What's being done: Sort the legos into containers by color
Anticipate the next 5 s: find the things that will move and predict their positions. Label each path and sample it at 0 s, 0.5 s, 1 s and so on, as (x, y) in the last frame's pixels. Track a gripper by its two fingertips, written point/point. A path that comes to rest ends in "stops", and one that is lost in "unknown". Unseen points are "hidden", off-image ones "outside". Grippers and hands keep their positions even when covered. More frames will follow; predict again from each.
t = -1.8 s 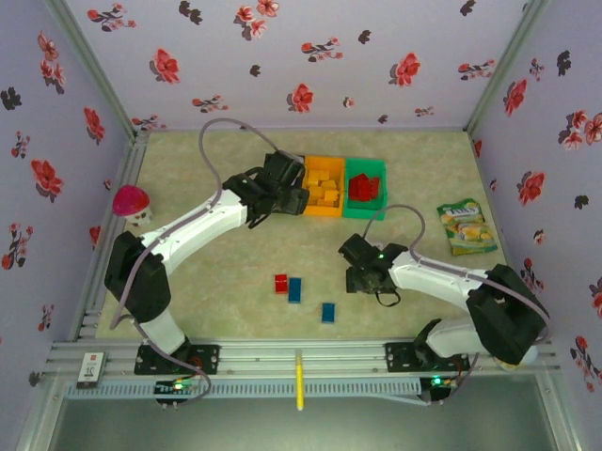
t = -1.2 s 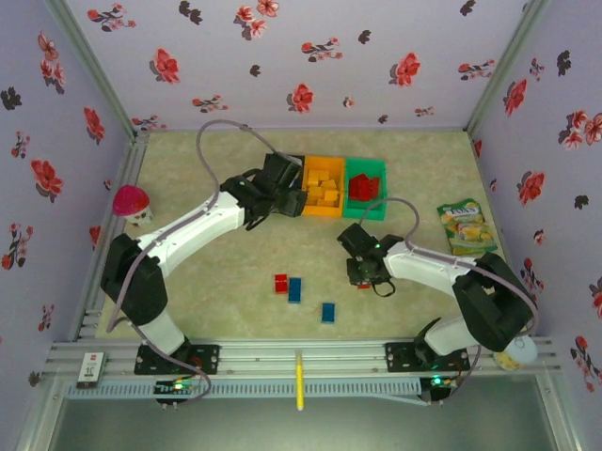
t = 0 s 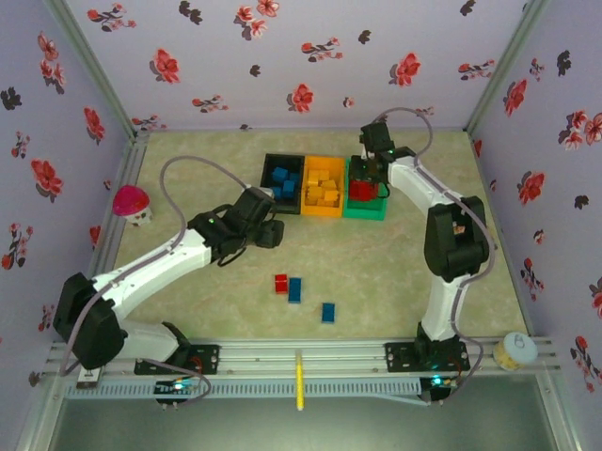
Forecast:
robot's left gripper: (254, 224)/(276, 228) (254, 234)/(278, 238) (258, 270)/(281, 274) (270, 275)/(290, 279) (271, 277)/(288, 279) (274, 279)/(287, 281) (275, 272)/(285, 274) (299, 223)/(307, 225) (336, 188)/(345, 191) (354, 170)/(371, 174) (339, 164)/(358, 167)
robot's right gripper: (355, 172)/(364, 173) (351, 168)/(366, 170) (354, 185)/(370, 186) (359, 198)/(375, 199) (362, 203)/(379, 205) (363, 203)/(380, 205) (364, 206)/(381, 207) (369, 202)/(387, 204) (377, 201)/(395, 204) (384, 204)/(403, 207) (386, 214)/(405, 218)

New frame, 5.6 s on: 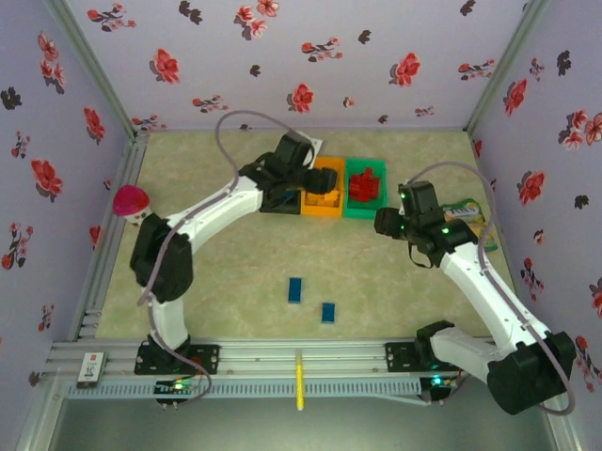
long blue lego brick: (294, 290) (294, 290) (294, 290) (294, 290) (294, 290) (294, 279) hidden (274, 179) stops
robot's left gripper: (311, 172)/(332, 177) (259, 211)/(284, 218) (236, 223)/(261, 226) (234, 224)/(259, 227) (233, 225)/(258, 228) (231, 227)/(256, 230) (227, 229)/(253, 232) (225, 232)/(250, 234) (225, 234)/(252, 236) (265, 285)/(291, 289) (315, 304)/(341, 312)
robot's right gripper: (382, 219)/(401, 222) (347, 245)/(365, 245) (310, 282)/(329, 279) (283, 286)/(303, 283) (284, 291)/(300, 288) (290, 281)/(299, 279) (290, 176)/(300, 175) (273, 169)/(285, 168) (275, 175)/(291, 174) (302, 180)/(321, 180) (324, 185)/(344, 187)

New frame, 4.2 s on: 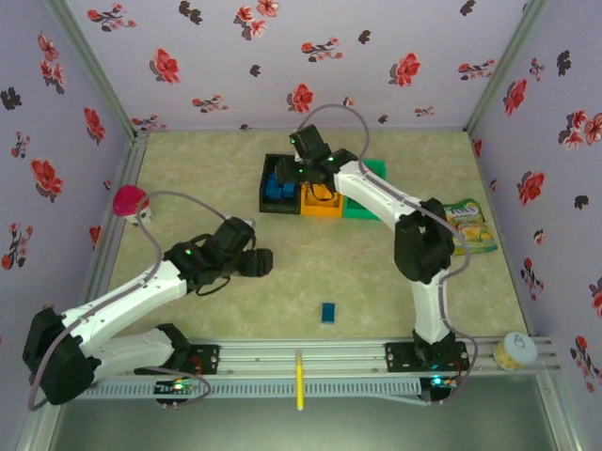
short blue lego brick: (328, 313) (328, 313) (328, 313) (328, 313) (328, 313) hidden hidden (281, 176) stops
robot's left gripper: (242, 257)/(267, 258) (287, 297)/(314, 303) (319, 307)/(344, 315) (321, 311)/(337, 316) (317, 307)/(326, 309) (276, 227)/(286, 228) (267, 173)/(276, 174) (270, 160)/(293, 165) (262, 159)/(288, 163) (247, 137)/(280, 143) (223, 134)/(261, 142)
robot's right gripper: (283, 173)/(302, 172) (312, 186)/(332, 186) (329, 186)/(348, 187) (331, 184)/(351, 186) (333, 184)/(352, 186) (343, 190)/(363, 192) (350, 221)/(368, 223) (348, 225)/(366, 226) (346, 226)/(365, 227) (346, 228)/(369, 230) (347, 220)/(379, 222)

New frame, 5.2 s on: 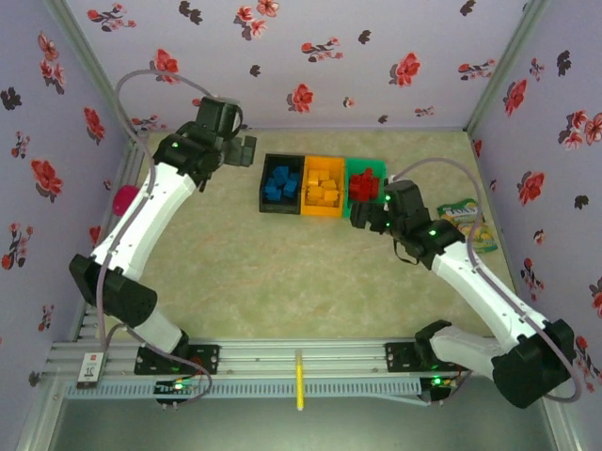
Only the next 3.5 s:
robot's left gripper: (204, 137)/(243, 144) (145, 174)/(185, 172) (146, 210)/(180, 206) (160, 210)/(194, 208) stops
robot's right gripper: (359, 210)/(393, 214) (406, 193)/(442, 203) (418, 201)/(453, 212) (423, 206)/(456, 218) (417, 207)/(449, 218) (400, 211)/(430, 216) (397, 207)/(427, 209) (397, 206)/(427, 209)

